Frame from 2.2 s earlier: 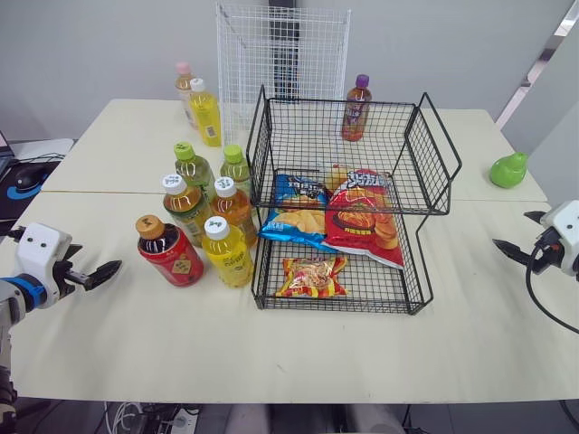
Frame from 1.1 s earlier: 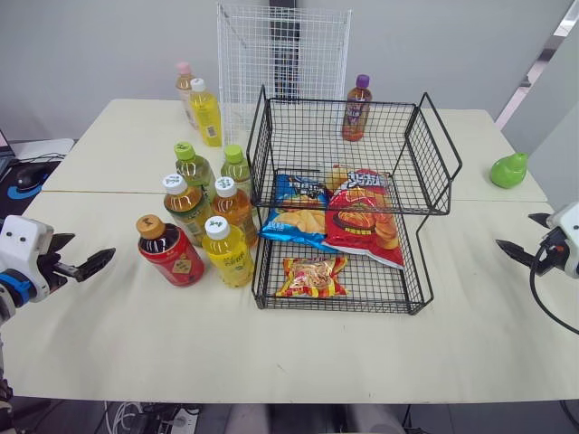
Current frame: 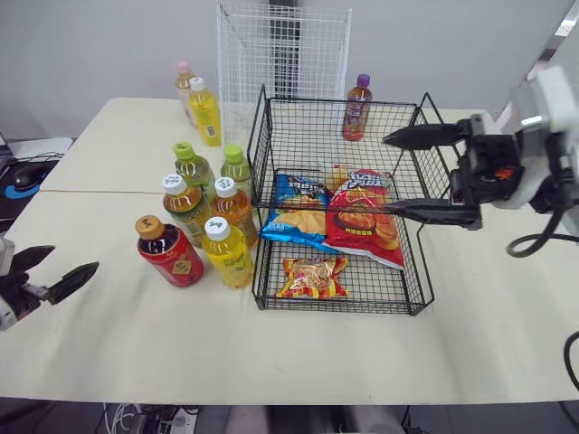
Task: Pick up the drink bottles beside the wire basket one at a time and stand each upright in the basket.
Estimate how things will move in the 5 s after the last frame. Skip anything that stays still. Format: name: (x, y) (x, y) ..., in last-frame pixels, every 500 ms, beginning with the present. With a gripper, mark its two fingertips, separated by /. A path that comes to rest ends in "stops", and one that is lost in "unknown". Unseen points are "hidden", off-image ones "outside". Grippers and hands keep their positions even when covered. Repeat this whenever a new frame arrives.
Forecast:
red-label bottle with orange cap: (173, 251) (173, 251) (173, 251) (175, 251) (181, 156) (187, 38) (360, 54) (406, 99) (407, 105) stops
left gripper: (55, 247)/(100, 262) (107, 220)/(161, 232) (136, 210)/(189, 219) (153, 211)/(182, 216) outside outside outside (429, 35)/(448, 54) (427, 17)/(455, 44) (337, 6)/(369, 37) (242, 55)/(277, 81)
right gripper: (382, 140)/(380, 208) (354, 167)/(359, 228) (352, 167)/(359, 228) (352, 164)/(358, 226) (382, 152)/(378, 213) (419, 138)/(404, 197) (459, 134)/(424, 188) (475, 138)/(429, 184) (476, 138)/(428, 183) (464, 128)/(421, 174) (429, 137)/(397, 188)

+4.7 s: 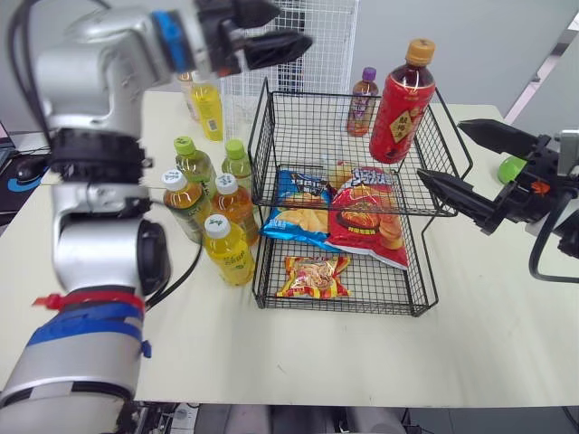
dark-green-label bottle with white cap: (194, 208) (194, 208) (194, 208) (194, 208) (196, 203) (148, 103) (276, 30) (331, 71) (356, 92) (359, 99) (360, 101)
left gripper: (280, 10)/(313, 41) (217, 85)/(253, 107) (153, 160)/(194, 174) (168, 159)/(210, 168) (184, 165)/(202, 168) (131, 37)/(151, 49) outside (366, 21)/(385, 38) (371, 27)/(388, 45) (360, 16)/(383, 40) (306, 24)/(337, 52)
right gripper: (457, 124)/(416, 171) (411, 146)/(384, 199) (365, 168)/(351, 228) (368, 167)/(355, 228) (368, 166)/(355, 227) (401, 152)/(380, 212) (416, 168)/(386, 225) (436, 155)/(395, 207) (446, 146)/(400, 197) (448, 143)/(402, 195) (435, 154)/(393, 208)

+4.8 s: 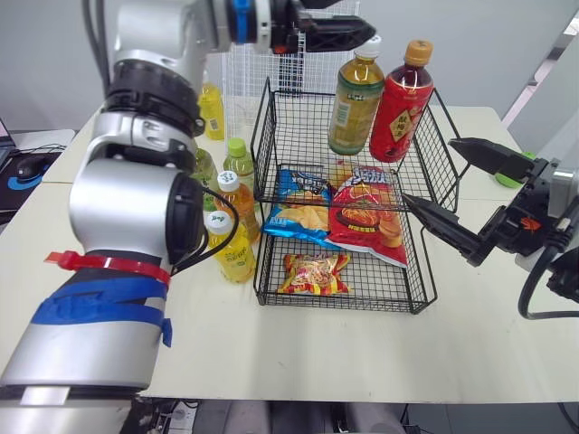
green tea bottle with green cap: (202, 174) (202, 174) (202, 174) (202, 174) (202, 174) (202, 174) (167, 86) (199, 70) (249, 78) (299, 87) (311, 90)
left gripper: (346, 0)/(376, 31) (245, 61)/(279, 85) (144, 122)/(182, 139) (170, 137)/(206, 147) (191, 132)/(223, 137) (196, 135)/(215, 139) (161, 27)/(177, 33) (198, 7)/(215, 16) (255, 15)/(274, 29) (312, 24)/(333, 41) (293, 72)/(320, 91)
right gripper: (448, 142)/(402, 194) (415, 172)/(380, 227) (382, 203)/(357, 260) (392, 174)/(364, 235) (401, 165)/(369, 227) (404, 168)/(371, 229) (414, 156)/(378, 216) (426, 153)/(386, 211) (437, 152)/(394, 209) (449, 152)/(402, 207) (435, 152)/(398, 210)

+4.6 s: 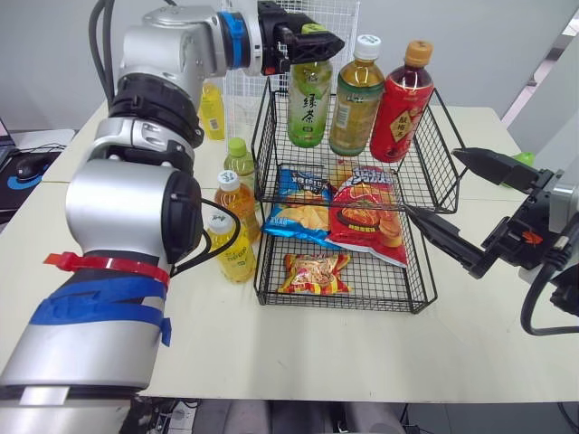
yellow drink bottle with white cap: (234, 249) (234, 249) (234, 249) (234, 249) (234, 249) (234, 249) (233, 249) (227, 247) (197, 213) (203, 125) (276, 69)
left gripper: (324, 25)/(345, 43) (286, 84)/(313, 102) (247, 142)/(282, 162) (209, 201)/(251, 221) (210, 204)/(253, 223) (211, 204)/(254, 221) (216, 203)/(250, 214) (222, 204)/(242, 212) (199, 160)/(216, 174) (174, 105)/(190, 121) outside
right gripper: (451, 152)/(404, 206) (431, 152)/(397, 212) (410, 152)/(390, 217) (390, 152)/(384, 222) (373, 196)/(374, 265) (360, 230)/(364, 297) (360, 224)/(360, 290) (366, 213)/(362, 280) (407, 185)/(394, 251) (455, 175)/(431, 238) (465, 178)/(436, 238)

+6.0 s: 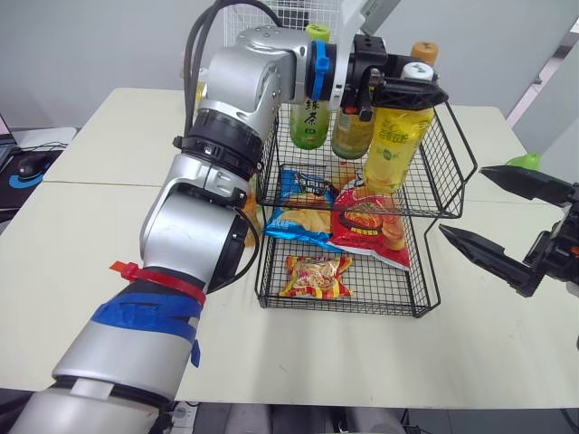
amber tea bottle with white cap: (241, 209) (241, 209) (241, 209) (241, 209) (241, 209) (241, 209) (241, 209) (227, 201) (201, 123) (243, 52) (348, 103)
left gripper: (432, 71)/(449, 97) (387, 38)/(401, 73) (325, 32)/(340, 70) (194, 126)/(223, 150) (189, 156)/(225, 173) (214, 168)/(251, 179) (232, 172)/(255, 178) (218, 161)/(239, 169) (201, 141)/(221, 155) outside (370, 27)/(384, 51)
right gripper: (479, 170)/(439, 226) (473, 162)/(434, 220) (457, 159)/(423, 218) (401, 174)/(386, 238) (373, 197)/(361, 264) (356, 215)/(343, 283) (358, 211)/(344, 277) (382, 195)/(362, 260) (424, 166)/(397, 230) (442, 157)/(410, 218) (449, 155)/(413, 212)

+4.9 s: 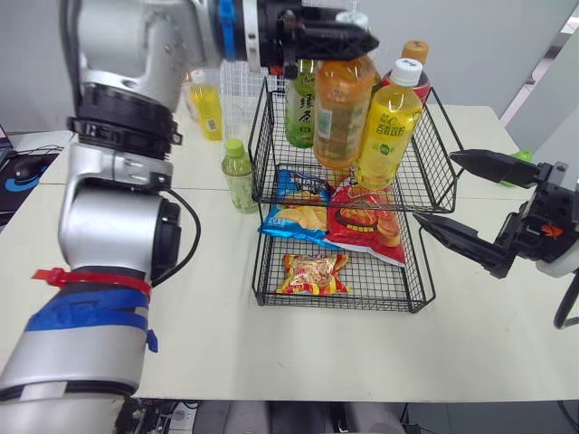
yellow drink bottle with white cap: (390, 128) (402, 128) stops
amber tea bottle with white cap: (343, 98) (356, 118) (357, 125) stops
pale green bottle with green cap: (246, 177) (246, 177) (246, 177) (246, 177) (246, 177) (246, 177) (246, 177) (246, 177) (246, 178) (231, 167) (209, 148)
left gripper: (365, 18)/(379, 42) (377, 50)/(392, 75) (375, 55)/(392, 90) (307, 40)/(330, 80) (215, 43)/(245, 78) (190, 134)/(223, 152) (209, 141)/(243, 155) (227, 142)/(258, 152) (239, 139)/(262, 146) (226, 125)/(244, 134) (204, 101)/(223, 113)
right gripper: (449, 156)/(413, 213) (451, 151)/(414, 207) (454, 148)/(415, 204) (438, 154)/(405, 213) (413, 167)/(388, 230) (395, 185)/(374, 246) (384, 192)/(354, 248) (377, 194)/(341, 250) (376, 192)/(341, 249) (383, 187)/(348, 244) (394, 182)/(357, 239)

